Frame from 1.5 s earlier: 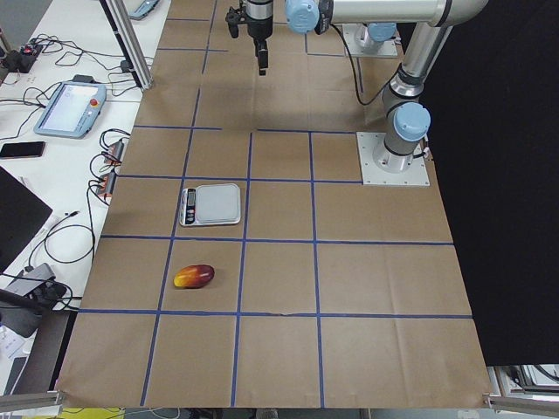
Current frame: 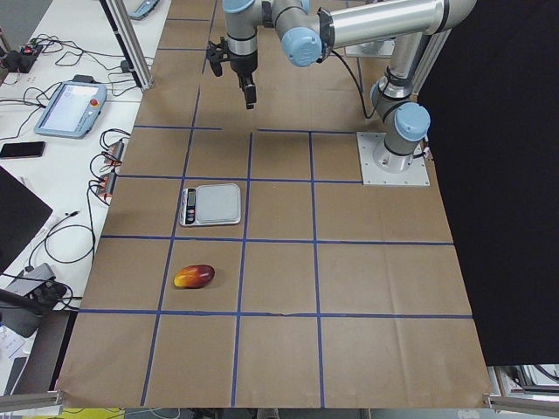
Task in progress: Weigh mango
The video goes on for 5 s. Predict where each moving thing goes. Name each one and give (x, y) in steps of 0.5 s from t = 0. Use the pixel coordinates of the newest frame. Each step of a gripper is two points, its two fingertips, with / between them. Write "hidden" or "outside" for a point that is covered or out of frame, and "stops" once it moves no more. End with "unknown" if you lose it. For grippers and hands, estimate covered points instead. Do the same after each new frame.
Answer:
red-yellow mango: (194, 277) (194, 277) (194, 277) (194, 277) (194, 277) (195, 270) (198, 247) (202, 224) (205, 211) (208, 207) (211, 204)
robot gripper: (251, 108)/(249, 93) (230, 169)/(229, 152) (210, 230)/(209, 210) (197, 285)/(198, 263) (196, 293)/(197, 270) (197, 289)/(197, 267) (200, 264)/(201, 244) (204, 239)/(204, 221) (207, 225)/(207, 207) (210, 220)/(210, 203) (214, 215)/(213, 198)

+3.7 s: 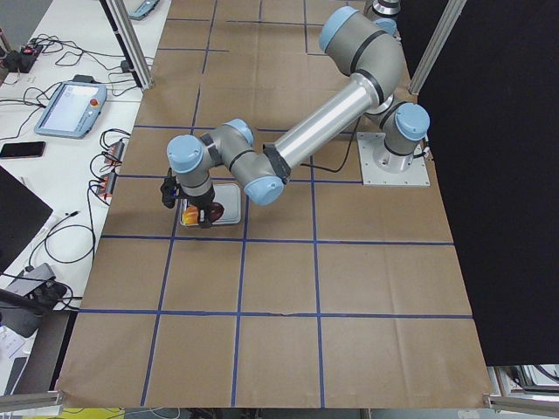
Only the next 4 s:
red-yellow mango: (204, 213) (207, 209) (210, 206) (213, 202) stops
robot gripper: (205, 227)/(205, 209) (209, 222)/(208, 205) (212, 218)/(212, 200) (216, 213)/(215, 196) (219, 201)/(218, 183) (229, 168)/(228, 151) (251, 99)/(249, 85) (256, 87)/(255, 73) (262, 75)/(261, 61)

